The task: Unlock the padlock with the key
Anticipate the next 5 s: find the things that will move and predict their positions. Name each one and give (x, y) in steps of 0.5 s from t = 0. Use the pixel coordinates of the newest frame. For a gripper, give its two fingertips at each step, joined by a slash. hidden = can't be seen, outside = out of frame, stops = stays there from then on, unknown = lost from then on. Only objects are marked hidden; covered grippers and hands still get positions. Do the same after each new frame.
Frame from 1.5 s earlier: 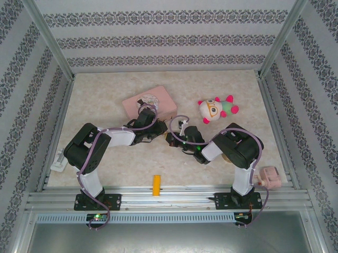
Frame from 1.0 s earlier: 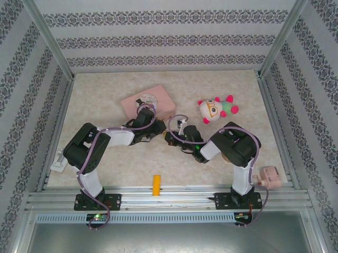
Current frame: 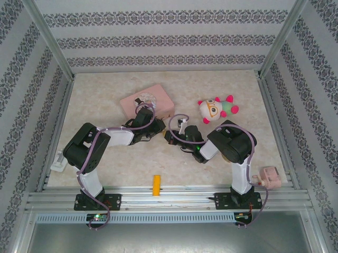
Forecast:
robot's right gripper: (164, 132)/(164, 132) (166, 133)/(168, 134) (173, 133)/(176, 134) (170, 136)/(173, 137) (168, 134)/(170, 134) stops

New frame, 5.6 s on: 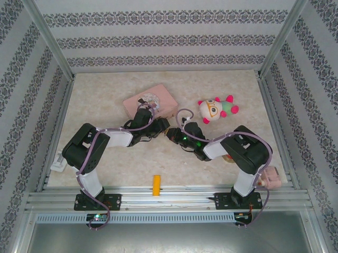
small key: (165, 133) (165, 132) (164, 130) (163, 127) (163, 127) (162, 127) (162, 126) (162, 127) (161, 133) (162, 130) (162, 129)
robot's left gripper: (164, 130)/(169, 125) (161, 132)/(167, 127) (163, 128)/(167, 124) (156, 124)/(161, 119) (158, 123)/(163, 118) (161, 119)/(164, 116) (161, 116)/(162, 115) (158, 120)/(159, 120) (160, 128)/(161, 127) (161, 125)/(162, 124) (161, 124)/(162, 123)
robot's right gripper: (166, 132)/(167, 132) (166, 131)/(166, 131) (166, 129)/(166, 129) (164, 123)/(164, 123) (164, 123)/(164, 123) (164, 122)/(164, 122) (164, 120)/(165, 121) (167, 124)/(168, 126) (166, 124)/(168, 126) (165, 124)/(166, 126) (164, 124)/(164, 125)

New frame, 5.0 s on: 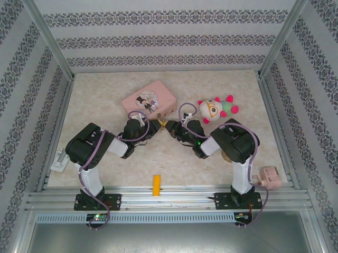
robot's right gripper: (164, 124)/(164, 125) (164, 124)/(164, 125) (164, 124)/(165, 125) (165, 125)/(165, 125) (168, 127)/(168, 128) (165, 124)/(168, 124) (164, 133)/(168, 132) (161, 132)/(166, 130) (159, 131)/(163, 129) stops

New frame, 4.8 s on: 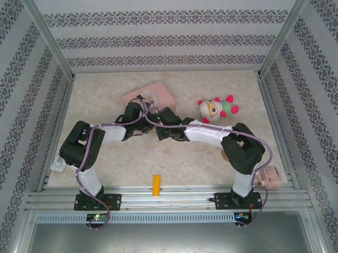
pink tin box: (149, 102) (148, 102) (148, 102) (148, 102) (147, 101) (146, 99) (144, 98) stops
robot's left gripper: (160, 122)/(160, 121) (160, 121)/(160, 120) (160, 121)/(161, 120) (160, 121)/(160, 120) (159, 120)/(160, 119) (161, 122)/(162, 119) (159, 123)/(163, 117) (155, 120)/(159, 114) (151, 118)/(155, 112) (154, 116)/(156, 113) (151, 117)/(155, 111)
robot's right gripper: (161, 130)/(162, 130) (161, 129)/(161, 129) (161, 128)/(161, 128) (160, 128)/(160, 128) (160, 127)/(160, 127) (163, 122)/(163, 122) (163, 119)/(163, 119) (160, 118)/(160, 118) (157, 122)/(157, 122) (154, 123)/(155, 123) (158, 119)/(159, 119)

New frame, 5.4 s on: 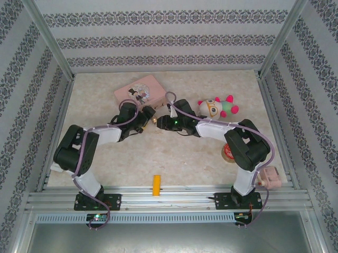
pink tin box: (142, 98) (142, 98) (142, 98) (141, 98) (141, 98) (141, 98) (140, 98) (140, 98) (147, 103) stops
brass padlock: (154, 120) (154, 120) (154, 120) (154, 120) (153, 121) (153, 121) (152, 120) (150, 120) (154, 126) stops
small key: (155, 124) (155, 124) (155, 124) (155, 124) (154, 124) (154, 124) (153, 124) (151, 124) (154, 131) stops
robot's left gripper: (147, 123)/(154, 113) (124, 112)/(136, 102) (104, 110)/(118, 100) (108, 105)/(122, 96) (110, 100)/(124, 92) (111, 102)/(125, 94) (111, 102)/(125, 94) (109, 101)/(124, 94) (108, 101)/(124, 94) (116, 112)/(134, 108) (116, 118)/(133, 115)
robot's right gripper: (158, 124)/(162, 124) (159, 114)/(164, 115) (158, 111)/(162, 112) (156, 109)/(159, 110) (152, 115)/(156, 116) (152, 117)/(156, 117) (152, 117)/(154, 117) (152, 117)/(152, 117) (157, 123)/(157, 123) stops

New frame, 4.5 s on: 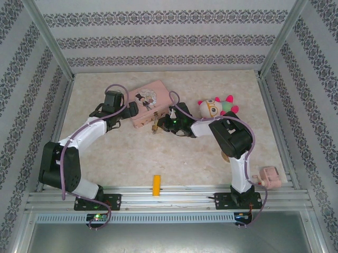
brass padlock: (155, 128) (154, 126) (154, 125) (155, 123) (156, 121) (157, 120) (158, 119) (158, 118) (159, 117) (160, 115) (161, 112)
small key: (154, 132) (153, 131) (152, 129) (153, 127) (153, 125) (154, 124) (155, 123) (156, 122) (156, 120) (157, 118) (158, 115)
robot's left gripper: (116, 112)/(134, 108) (116, 118)/(133, 115) (116, 118)/(134, 115) (117, 118)/(134, 115) (117, 118)/(134, 115) (119, 118)/(137, 115) (122, 114)/(140, 113) stops
robot's right gripper: (157, 124)/(158, 124) (157, 124)/(157, 124) (157, 122)/(157, 122) (159, 120)/(159, 120) (160, 118)/(160, 118) (161, 117)/(161, 117) (161, 117)/(161, 117) (163, 115)/(163, 115) (163, 115)/(163, 115) (164, 113)/(164, 113) (166, 109)/(166, 109)

